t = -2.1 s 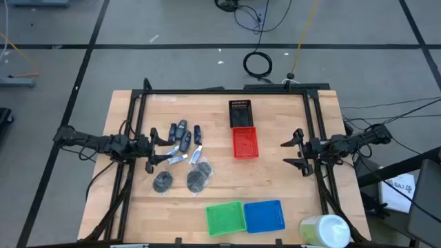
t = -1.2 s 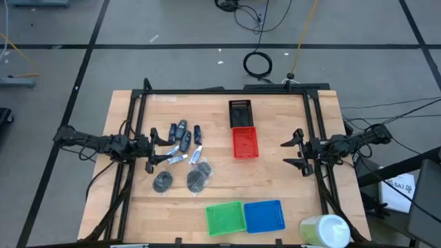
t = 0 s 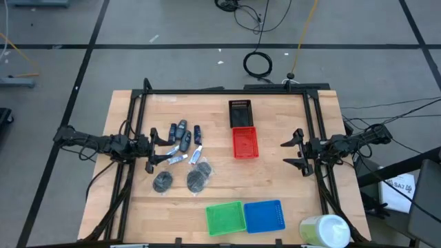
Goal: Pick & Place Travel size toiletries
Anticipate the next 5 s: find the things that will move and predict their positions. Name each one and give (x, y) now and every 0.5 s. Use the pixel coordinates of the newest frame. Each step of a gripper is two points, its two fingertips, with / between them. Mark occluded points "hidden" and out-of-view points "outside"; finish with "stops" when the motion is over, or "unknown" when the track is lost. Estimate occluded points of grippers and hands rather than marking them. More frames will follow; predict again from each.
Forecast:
dark blue mini bottle: (172, 133) (172, 133) (172, 133) (172, 133) (172, 133) (172, 133) (172, 133) hidden hidden hidden (183, 130)
gray body wash bottle: (181, 129) (181, 129) (181, 129) (181, 129) (181, 129) (185, 126) (190, 121) stops
robot's left gripper: (175, 145)/(174, 156) (174, 141)/(174, 153) (174, 140)/(174, 151) (169, 130)/(172, 137) (165, 126)/(174, 128) (169, 131)/(178, 133) (164, 131)/(174, 133) (164, 133)/(173, 135) (166, 133)/(172, 135) (173, 130)/(174, 130) (185, 127)/(185, 127)

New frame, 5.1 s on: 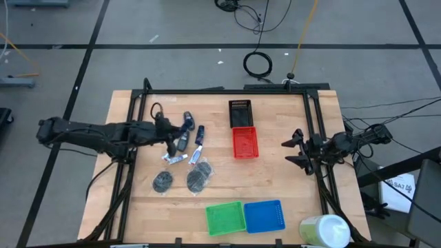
dark blue mini bottle: (183, 130) (185, 136) (186, 138) (193, 136) (202, 136) (208, 136) (209, 136) (218, 130) (238, 116) (246, 112) (245, 112)
robot's left gripper: (187, 130)/(187, 131) (188, 141)/(188, 142) (190, 142)/(190, 143) (196, 137)/(196, 137) (207, 139)/(207, 139) (211, 139)/(211, 141) (211, 139)/(211, 142) (201, 120)/(203, 134) (179, 108)/(187, 122) stops
robot's right gripper: (282, 159)/(279, 147) (279, 147)/(279, 136) (260, 134)/(264, 124) (222, 139)/(223, 126) (207, 142)/(206, 128) (207, 141)/(206, 129) (207, 139)/(206, 133) (209, 134)/(209, 129) (234, 113)/(236, 109) (241, 111)/(244, 108) (241, 110)/(244, 107)

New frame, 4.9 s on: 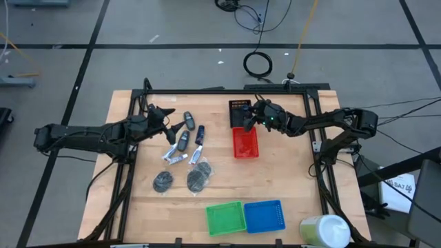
robot's left gripper: (177, 109)/(186, 121) (177, 109)/(186, 121) (177, 109)/(186, 121) (177, 110)/(186, 121) (177, 111)/(186, 122) (187, 124)/(195, 134) (197, 130)/(208, 138) (196, 133)/(208, 140) (192, 133)/(203, 139) (195, 135)/(198, 137) (196, 128)/(197, 129)
robot's right gripper: (241, 110)/(244, 107) (240, 109)/(244, 106) (239, 109)/(242, 107) (238, 110)/(242, 106) (234, 111)/(239, 105) (245, 137)/(244, 126) (255, 138)/(255, 127) stops

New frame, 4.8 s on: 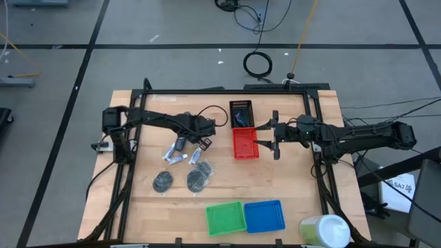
dark blue mini bottle: hidden (196, 122) (190, 129) (184, 136) (197, 135) (212, 134) (217, 134) stops
robot's left gripper: (196, 134)/(196, 134) (196, 121)/(196, 121) (191, 135)/(191, 136) (187, 137)/(187, 138) (203, 133)/(203, 134) (218, 131)/(218, 133) (221, 134)/(221, 135) stops
robot's right gripper: (253, 139)/(253, 129) (253, 137)/(254, 126) (253, 133)/(254, 123) (240, 131)/(243, 122) (227, 131)/(228, 121) (220, 137)/(221, 123) (219, 137)/(220, 122) (219, 140)/(219, 125) (218, 141)/(218, 126) (216, 142)/(216, 127) (213, 141)/(213, 127)

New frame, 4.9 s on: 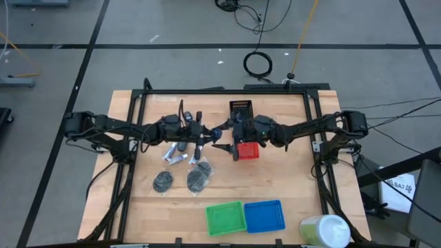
dark blue mini bottle: (216, 135) (216, 136) (216, 136) (224, 128) (232, 120) (239, 114) (239, 112) stops
robot's left gripper: (221, 136)/(221, 137) (221, 136)/(221, 137) (220, 135)/(220, 137) (220, 131)/(220, 135) (208, 111)/(213, 127) (186, 109)/(196, 120) (185, 111)/(195, 119) (185, 111)/(195, 119) (185, 119)/(194, 122) (185, 119)/(195, 122) (183, 123)/(191, 128)
robot's right gripper: (212, 143)/(212, 129) (214, 139)/(215, 125) (215, 139)/(215, 131) (215, 138)/(215, 132) (227, 127)/(228, 122) (236, 110)/(238, 106) (238, 109)/(242, 104) (236, 110)/(240, 103) (235, 126)/(237, 116) (235, 127)/(237, 117) (236, 130)/(238, 120)

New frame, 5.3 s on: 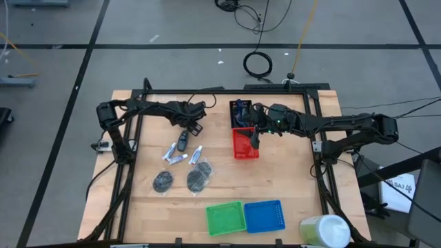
gray body wash bottle: hidden hidden (202, 119) (202, 125) (215, 130) (216, 130) (215, 130) (217, 132) (235, 140) (251, 147) (249, 147)
robot's left gripper: (183, 119)/(189, 125) (193, 113)/(198, 119) (199, 117)/(203, 125) (200, 121)/(203, 130) (212, 124)/(214, 133) (213, 124)/(216, 133) (210, 122)/(217, 134) (200, 122)/(207, 141) (193, 122)/(199, 135) (189, 119)/(194, 127) (187, 120)/(191, 125)
robot's right gripper: (236, 130)/(238, 120) (236, 130)/(238, 120) (236, 129)/(238, 120) (220, 135)/(222, 123) (215, 137)/(216, 125) (215, 133)/(216, 126) (216, 133)/(216, 127) (219, 129)/(220, 124) (237, 141)/(236, 135) (249, 150)/(249, 144) (247, 151)/(247, 141)

